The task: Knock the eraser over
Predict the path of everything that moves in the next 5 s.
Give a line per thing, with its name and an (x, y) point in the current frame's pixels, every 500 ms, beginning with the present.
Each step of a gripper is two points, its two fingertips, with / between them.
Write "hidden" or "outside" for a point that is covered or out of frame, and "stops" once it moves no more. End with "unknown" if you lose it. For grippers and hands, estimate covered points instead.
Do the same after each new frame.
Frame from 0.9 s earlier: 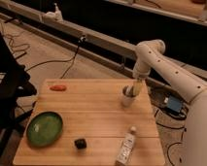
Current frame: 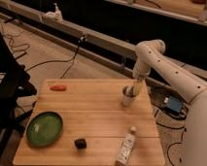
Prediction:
robot's right gripper: (135, 95)/(135, 78) (135, 95)/(135, 78) (135, 95)/(135, 78) (135, 91)/(135, 83) (129, 89)/(129, 88) (122, 94)/(122, 93) (115, 111)/(115, 110) (113, 117)/(113, 116) (113, 120)/(112, 119) (103, 132)/(102, 131) (97, 141)/(96, 140)

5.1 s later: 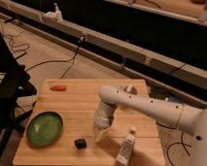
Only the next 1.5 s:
black eraser: (81, 144) (81, 144) (81, 144) (69, 150)
robot's right gripper: (96, 141)/(95, 140) (96, 143)/(95, 142) (89, 153)/(88, 152) (83, 148)/(82, 147)

